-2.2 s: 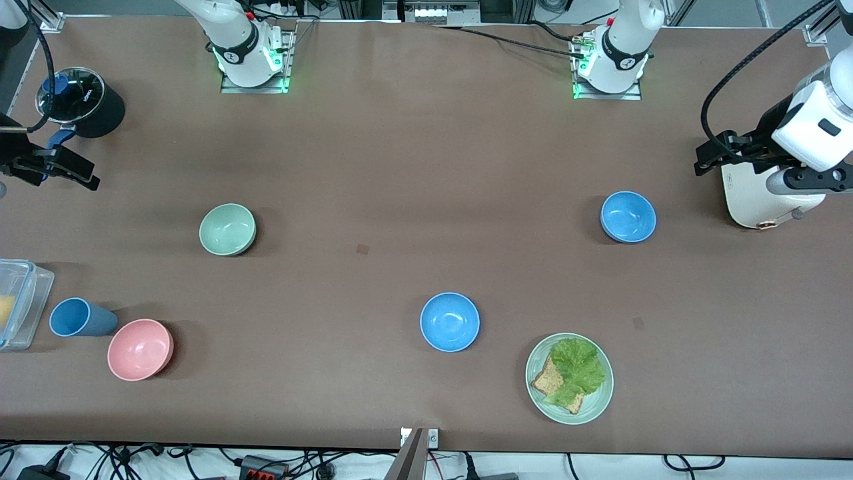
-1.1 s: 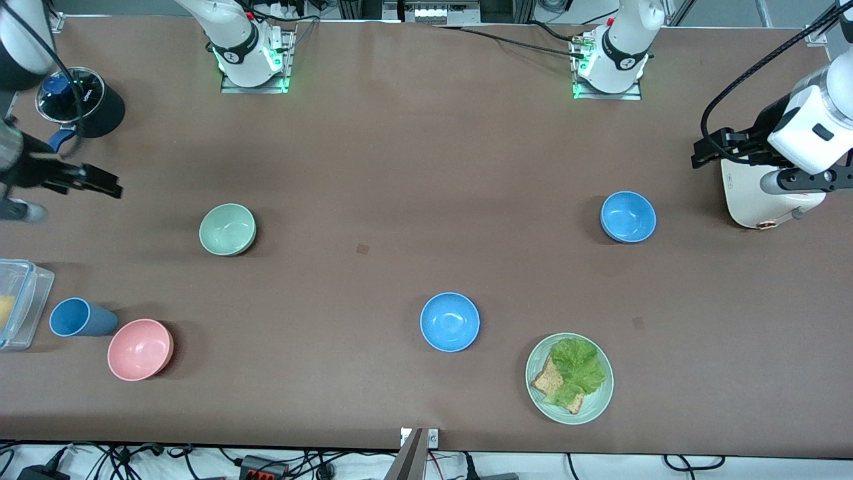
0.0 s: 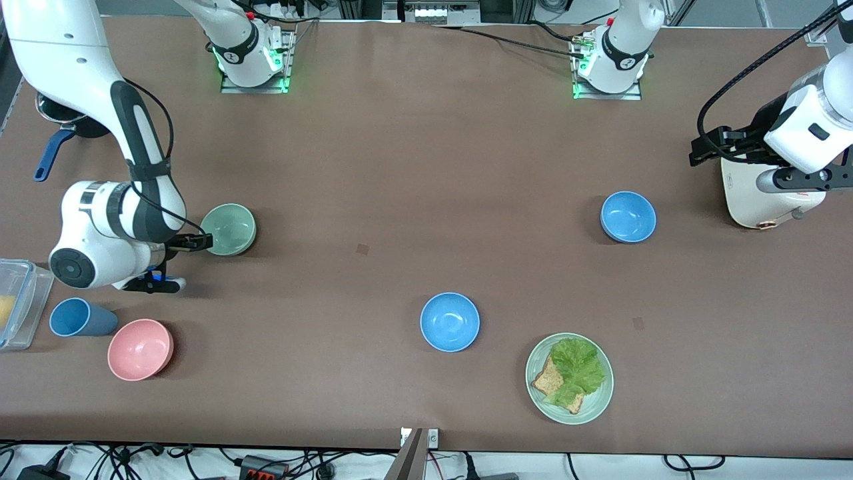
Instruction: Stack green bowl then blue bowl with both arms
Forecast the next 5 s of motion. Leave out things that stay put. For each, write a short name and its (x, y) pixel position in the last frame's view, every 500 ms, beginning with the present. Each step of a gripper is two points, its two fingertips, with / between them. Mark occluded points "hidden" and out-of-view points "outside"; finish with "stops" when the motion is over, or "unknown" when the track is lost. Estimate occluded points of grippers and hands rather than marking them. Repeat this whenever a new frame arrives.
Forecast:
green bowl: (227, 229) (227, 229) (244, 232) (264, 235) (311, 227) (365, 217) (407, 208) stops
robot's left gripper: (692, 161)/(745, 159) (692, 161)/(744, 159) (686, 165)/(737, 164) (681, 159)/(732, 158) (668, 171)/(717, 172) (634, 194)/(676, 198) (638, 200)/(674, 204) (630, 213)/(662, 216) (634, 219)/(656, 221) (641, 220)/(647, 221) (650, 216)/(652, 216)
robot's right gripper: (172, 235)/(208, 237) (185, 233)/(213, 234) (201, 228)/(209, 228) (232, 231)/(233, 231) (318, 227)/(320, 226) (379, 205)/(380, 205) (381, 205)/(383, 204) (371, 206)/(396, 208) (242, 235)/(285, 244) (156, 243)/(201, 255) (54, 227)/(100, 242)

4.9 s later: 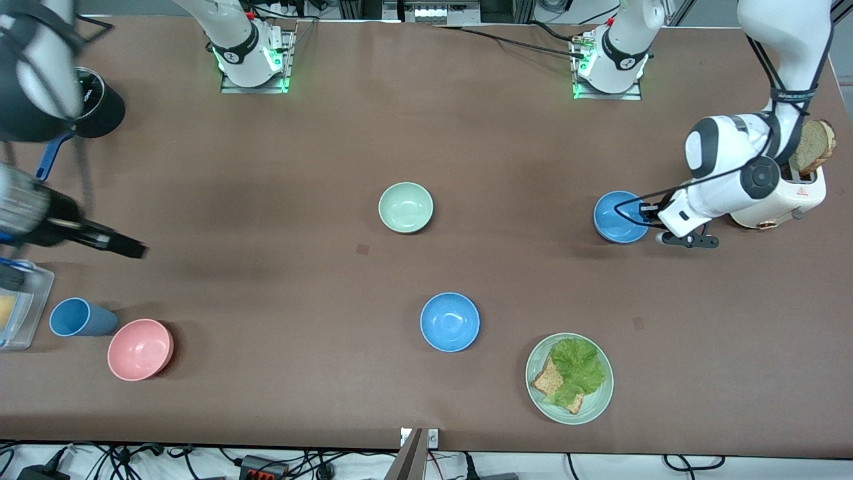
blue bowl: (620, 216) (602, 206) (537, 197) (455, 181) (406, 172) (403, 188) (404, 197) (406, 201) stops
robot's left gripper: (646, 219)/(648, 219) (650, 210)/(652, 210) (565, 191)/(566, 191) (474, 172)/(476, 171) (424, 160)/(425, 159) (421, 177)/(422, 176) (427, 186)/(428, 185) (428, 187)/(429, 187) (422, 194)/(431, 189) (436, 207)/(448, 199) (494, 221)/(509, 214)
robot's right gripper: (92, 235)/(137, 251) (5, 212)/(55, 222) (14, 205)/(67, 213) (29, 187)/(82, 193) (22, 189)/(76, 193) (24, 189)/(78, 193) (29, 189)/(84, 193) (30, 186)/(85, 189) stops

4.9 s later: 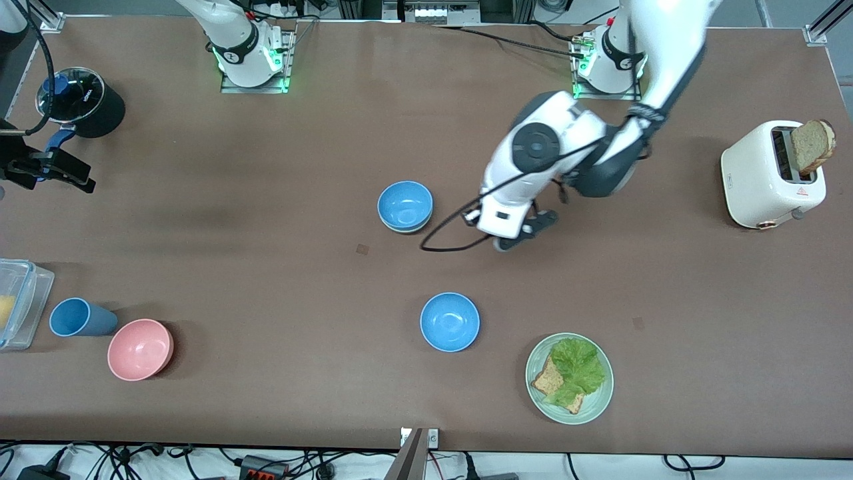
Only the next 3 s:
robot's left gripper: (476, 220)/(490, 212) (540, 229)/(557, 223) (623, 238)/(653, 234) (661, 218)/(708, 216) (683, 209)/(730, 205) (698, 201)/(746, 197) (700, 193)/(750, 190)

